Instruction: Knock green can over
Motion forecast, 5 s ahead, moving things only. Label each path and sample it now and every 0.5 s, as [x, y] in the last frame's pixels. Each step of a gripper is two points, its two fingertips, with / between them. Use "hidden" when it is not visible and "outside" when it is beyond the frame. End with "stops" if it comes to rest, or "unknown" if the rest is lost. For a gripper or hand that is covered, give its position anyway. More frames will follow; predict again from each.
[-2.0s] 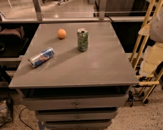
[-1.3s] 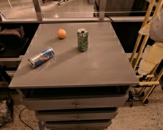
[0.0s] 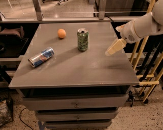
green can: [83, 40] [83, 40] [83, 40] [83, 40] [83, 40] [83, 40] [83, 39] [82, 38] [81, 37] [83, 33] [86, 35]
robot gripper: [106, 54]/[116, 28] [99, 54]/[108, 29] [92, 55]/[100, 30] [89, 54]/[96, 29] [85, 53]/[93, 27] [82, 51]/[91, 29] [80, 46]/[86, 34] [79, 45]/[84, 34] [78, 44]/[84, 33] [81, 42]/[86, 28] [86, 43]/[87, 28]

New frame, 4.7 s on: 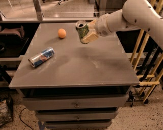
green can: [83, 32] [87, 36] [90, 40] [90, 44] [90, 47] [88, 51] [87, 53] [87, 54] [86, 53] [85, 53] [87, 54]
robot gripper: [82, 41]/[86, 26] [89, 44]/[88, 29] [95, 47]/[90, 32] [96, 50]/[88, 37] [97, 52]/[87, 42] [95, 56]/[85, 45] [94, 57]/[85, 47] [93, 58]/[84, 47] [92, 57]/[83, 47] [93, 58]/[80, 45] [99, 60]/[76, 40]

